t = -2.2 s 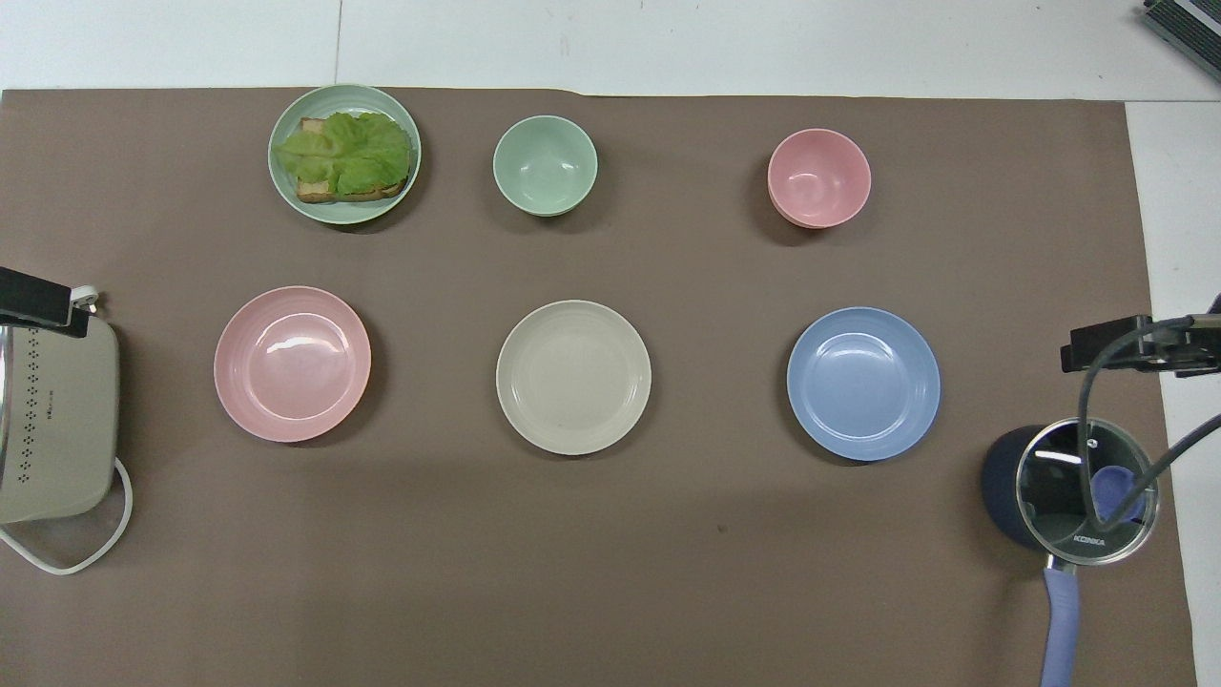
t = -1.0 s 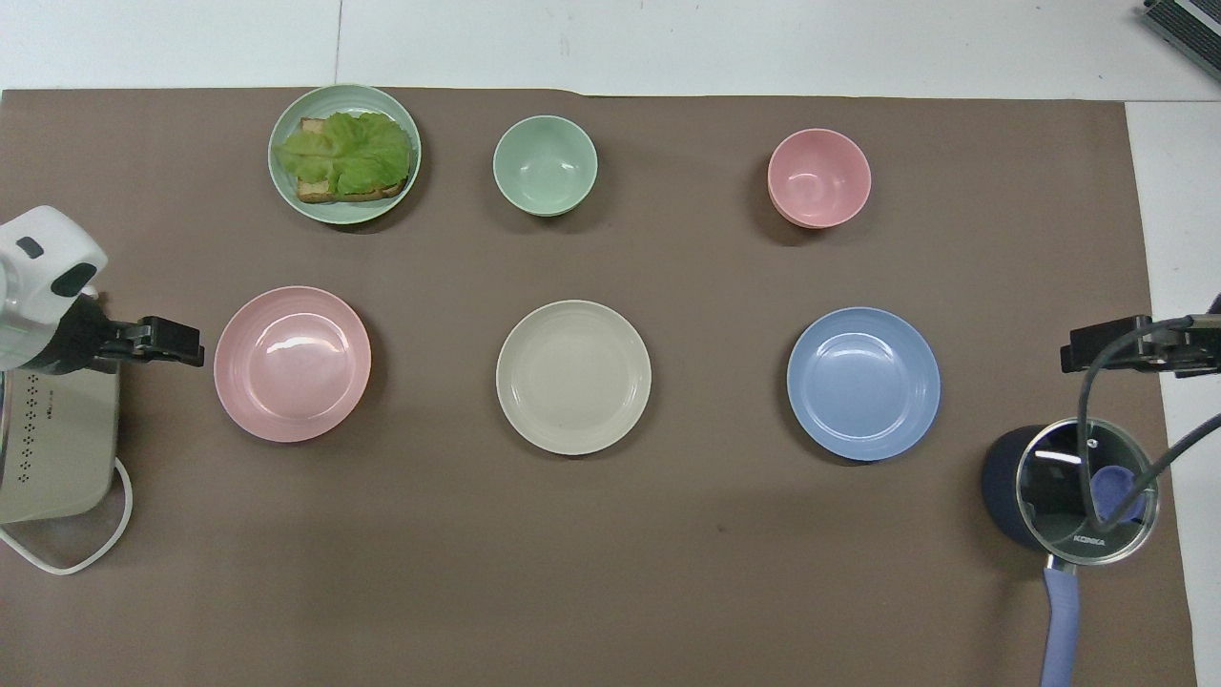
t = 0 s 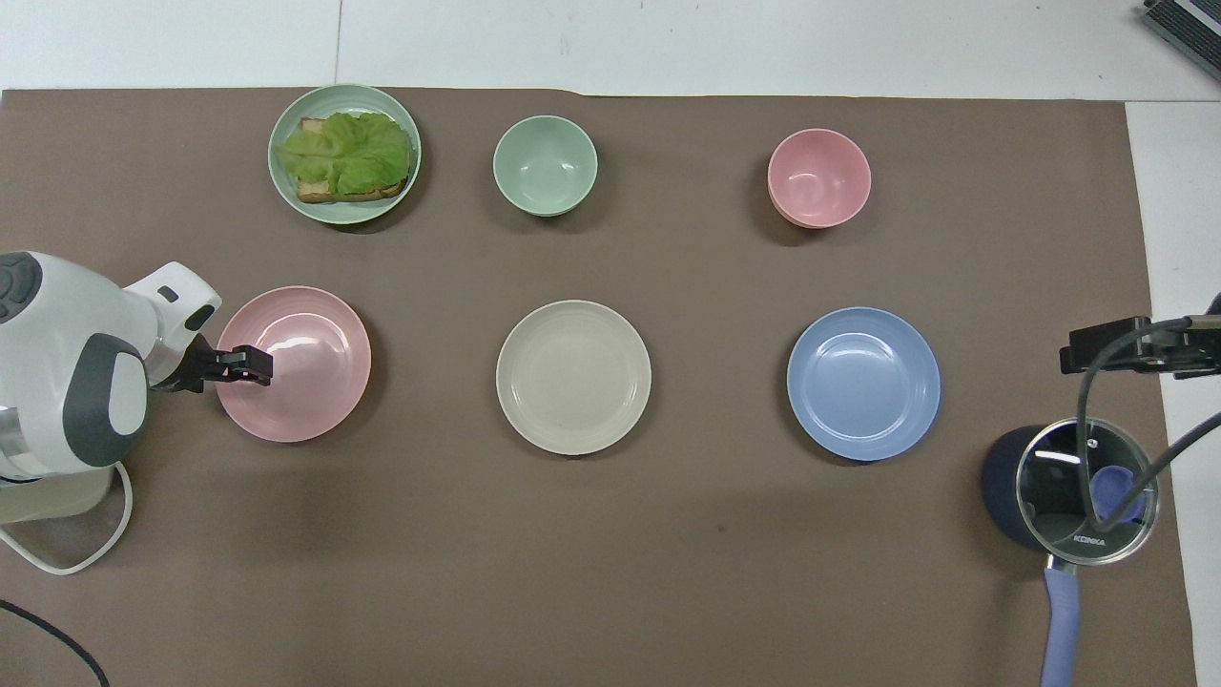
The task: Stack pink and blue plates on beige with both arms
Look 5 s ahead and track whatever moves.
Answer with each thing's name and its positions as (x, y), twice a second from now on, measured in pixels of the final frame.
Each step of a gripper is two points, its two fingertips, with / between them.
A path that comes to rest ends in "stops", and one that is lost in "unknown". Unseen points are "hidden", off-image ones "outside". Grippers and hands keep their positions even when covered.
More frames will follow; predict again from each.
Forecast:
pink plate: (292, 363) (308, 368) (323, 357) (437, 331) (549, 343) (576, 364) (571, 372) stops
robot's left gripper: (263, 374)/(200, 382) (239, 380)/(232, 381) (231, 373)/(227, 374) (344, 353)/(341, 354) (490, 366)/(486, 367) (504, 386)/(501, 387) (508, 384)/(492, 391) (502, 344)/(438, 366) (317, 286)/(239, 304) (201, 293)/(112, 308) (139, 318)/(39, 330)
robot's right gripper: (1178, 365)/(1071, 360) (1178, 365)/(1071, 360) (1178, 365)/(1072, 360) (1179, 364)/(1072, 360) (1189, 367)/(1085, 358) (1143, 360)/(1048, 351) (1079, 348)/(995, 344) (1033, 350)/(957, 347) (996, 366)/(929, 368) (981, 383)/(921, 385) (948, 385)/(928, 385)

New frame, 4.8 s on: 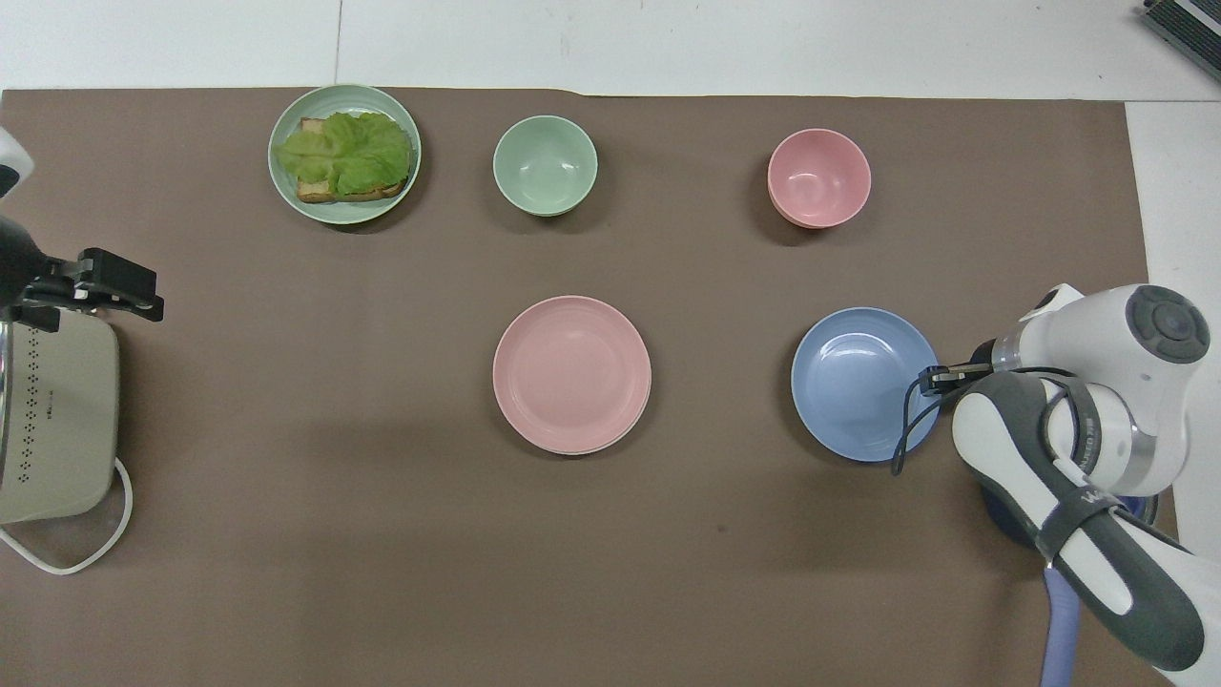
blue plate: (866, 384) (870, 386) (865, 370) (834, 334) (695, 327) (596, 336) (557, 345) (559, 357) (564, 376) (581, 373) (584, 372)
robot's left gripper: (150, 307)/(52, 319) (128, 326)/(26, 339) stops
robot's right gripper: (964, 384)/(925, 386) (942, 384)/(936, 384) (945, 362)/(942, 362) (930, 327)/(926, 328) (787, 337)/(783, 337) (665, 347)/(662, 346) (637, 355)/(634, 354) (635, 366)/(632, 365) (639, 380)/(636, 379) (656, 374)/(652, 374) (662, 368)/(659, 367)

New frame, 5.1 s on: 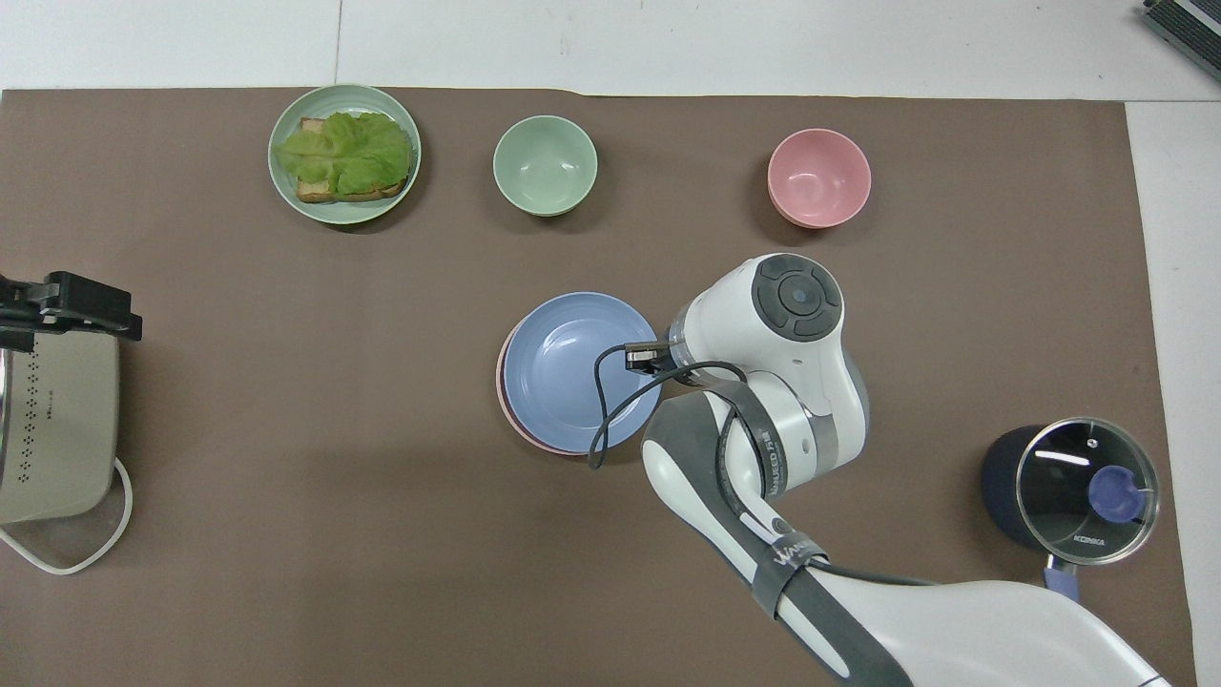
robot's right gripper: (660, 368)/(657, 368) (669, 366)/(647, 366) (725, 324)/(656, 324) (856, 276)/(777, 270) (907, 281)/(819, 270) (1012, 301)/(912, 281) (1144, 325)/(1037, 290) outside/(1146, 318) (1219, 357)/(1109, 342) (1200, 364)/(1094, 350) (1215, 364)/(1105, 355)

